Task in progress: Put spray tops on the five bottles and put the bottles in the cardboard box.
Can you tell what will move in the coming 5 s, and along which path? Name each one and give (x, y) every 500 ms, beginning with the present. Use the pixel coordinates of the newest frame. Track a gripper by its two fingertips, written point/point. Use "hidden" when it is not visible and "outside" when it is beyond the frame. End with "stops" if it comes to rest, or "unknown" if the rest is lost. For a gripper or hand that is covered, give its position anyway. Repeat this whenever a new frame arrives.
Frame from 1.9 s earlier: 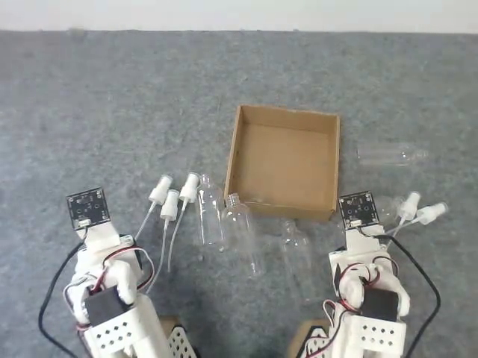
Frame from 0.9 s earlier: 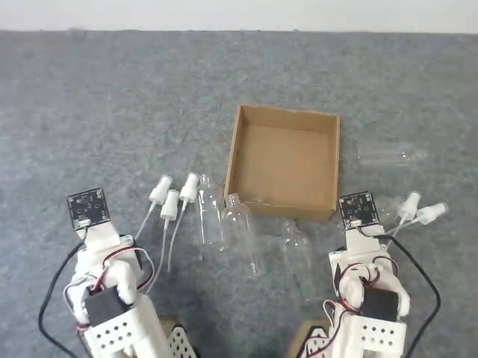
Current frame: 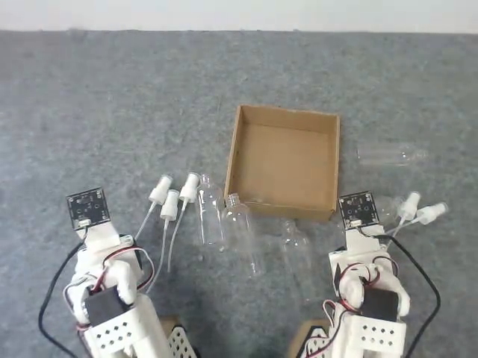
right gripper: (354, 240)/(361, 239) (354, 240)/(361, 239) (354, 240)/(361, 239) (354, 240)/(361, 239) (354, 240)/(361, 239) (354, 240)/(361, 239) (356, 233)/(364, 233) (372, 230)/(381, 230) (376, 207)/(387, 212) (378, 191)/(392, 200) (380, 183)/(397, 192)

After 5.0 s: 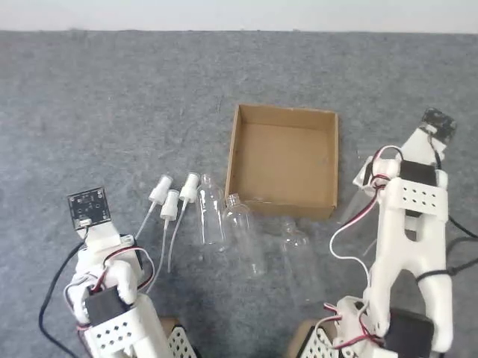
white spray top: (415, 222) (415, 222) (415, 222) (415, 222) (415, 222) (415, 222) (416, 216) (418, 211) (315, 183) (199, 205) (190, 214)
white spray top: hidden (402, 220) (402, 220) (402, 220) (402, 220) (402, 220) (395, 218) (389, 216) hidden (388, 214) (388, 214)
right gripper: (380, 183)/(397, 192) (368, 186)/(385, 198) (367, 189)/(385, 198) (388, 195)/(403, 206) (408, 200)/(421, 213) (429, 205)/(438, 220) (430, 196)/(440, 209) (432, 187)/(441, 198) (318, 160)/(332, 160) (198, 183)/(211, 178) (188, 190)/(202, 186)

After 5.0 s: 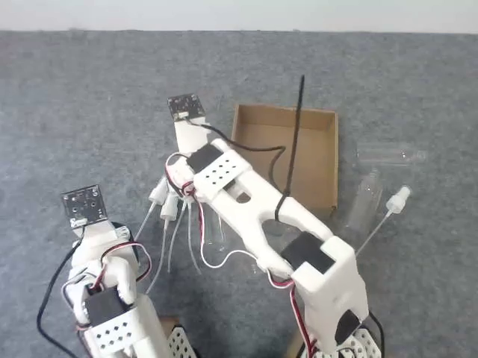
white spray top: (388, 214) (388, 214) (388, 214) (388, 214) (388, 214) (388, 214) (392, 218) (374, 206) (264, 186) (184, 205) (183, 204)
right gripper: (188, 190)/(202, 186) (186, 190)/(205, 184) (260, 182)/(281, 180) (335, 173)/(356, 176) (409, 165)/(431, 172) (398, 184)/(416, 192) (395, 197)/(410, 205) (379, 181)/(392, 185) (265, 164)/(280, 161) (178, 185)/(192, 181) (176, 184)/(190, 180)

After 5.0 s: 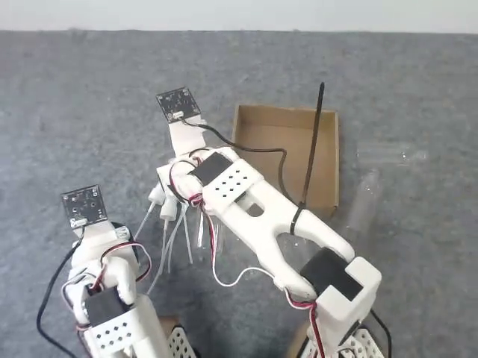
white spray top: (182, 211) (182, 211) (182, 217) (182, 223) (181, 228) stops
white spray top: (183, 204) (183, 203) (170, 188) (158, 173) (145, 158) stops
clear plastic bottle: (300, 263) (300, 263) (300, 263) (300, 263) (300, 263) (300, 263) (300, 263) (300, 263) (300, 263) (309, 241) hidden
right gripper: (176, 184)/(190, 180) (175, 184)/(190, 179) (241, 181)/(258, 178) (307, 179)/(326, 178) (373, 176)/(394, 177) (333, 210)/(354, 205) (292, 243)/(314, 232) (281, 258)/(309, 245) (285, 260)/(310, 248) (292, 234)/(318, 223) (370, 201)/(397, 200)

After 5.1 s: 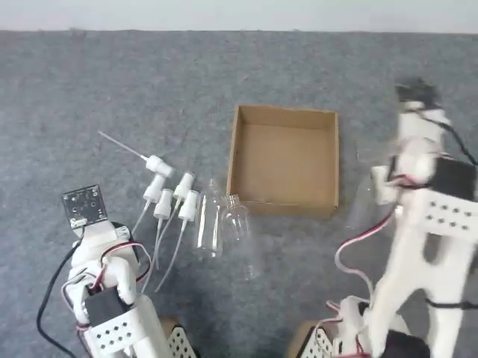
white spray top: (146, 207) (146, 207) (146, 207) (146, 207) (145, 207) (138, 207) hidden (143, 220) (147, 220) stops
left gripper: (108, 248)/(116, 245) (109, 249)/(116, 248) (99, 244)/(108, 246) (118, 207)/(135, 213) (130, 187)/(153, 195) (134, 186)/(151, 193) (119, 184)/(133, 188) (124, 196)/(138, 198) (138, 205)/(153, 207) stops
right gripper: (389, 194)/(417, 195) (423, 230)/(447, 224) (419, 234)/(442, 226) (418, 235)/(441, 227) (418, 235)/(441, 227) (418, 235)/(441, 227) (419, 235)/(442, 227) (420, 236)/(443, 228) (424, 238)/(448, 230) (429, 238)/(452, 230) (433, 237)/(456, 230)

